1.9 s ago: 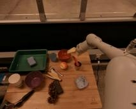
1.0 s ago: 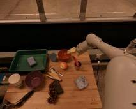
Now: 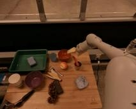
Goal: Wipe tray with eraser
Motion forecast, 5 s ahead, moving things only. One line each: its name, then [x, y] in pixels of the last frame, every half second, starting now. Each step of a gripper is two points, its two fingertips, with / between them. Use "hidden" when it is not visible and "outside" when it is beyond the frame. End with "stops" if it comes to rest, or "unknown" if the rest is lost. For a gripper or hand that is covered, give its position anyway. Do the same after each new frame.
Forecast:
robot's right gripper: [67, 54]/[76, 55] [67, 54]/[76, 55] [69, 54]/[79, 55] [73, 55]/[84, 56] [71, 65]/[82, 66] [68, 71]/[79, 72] [68, 71]/[79, 72] [63, 75]/[75, 75] [56, 82]/[68, 79] [55, 82]/[67, 80] [53, 82]/[64, 80]

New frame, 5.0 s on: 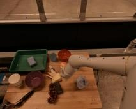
black eraser: [58, 87] [58, 87] [58, 87] [58, 87] [58, 87] [58, 87] [58, 87] [57, 88] [58, 85] [60, 80] [59, 72]
robot's right gripper: [53, 82]/[64, 80] [52, 83]/[63, 81] [50, 83]/[62, 80] [53, 82]/[64, 79] [54, 82]/[65, 80] [52, 84]/[64, 82] [53, 85]/[59, 84] [56, 84]/[57, 84] [59, 81]/[60, 81] [61, 77]/[62, 77] [61, 68]/[62, 68]

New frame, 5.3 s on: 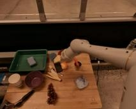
black eraser: [58, 66] [50, 56] [48, 56] [48, 60] [44, 57] [38, 54] [36, 53] [36, 53] [35, 54] [35, 55] [35, 58]
robot's right gripper: [57, 62]/[58, 62] [49, 52]/[49, 52] [47, 51]/[48, 51] [48, 59]/[49, 58] [44, 54]/[44, 53] [38, 50]/[39, 50] [34, 50]/[35, 49] [36, 50]/[37, 50] [35, 50]/[36, 50] [34, 52]/[34, 51] [35, 55]/[35, 55]

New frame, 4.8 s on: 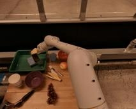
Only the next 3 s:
black eraser: [35, 57] [36, 60] [37, 62] [38, 61] [38, 59] [33, 60] [30, 61]
robot's right gripper: [35, 53]/[35, 53] [35, 57]/[36, 57] [37, 58]/[38, 58] [38, 59]/[38, 58] [37, 56]/[38, 56] [33, 56]/[34, 56] [27, 62]/[28, 61]

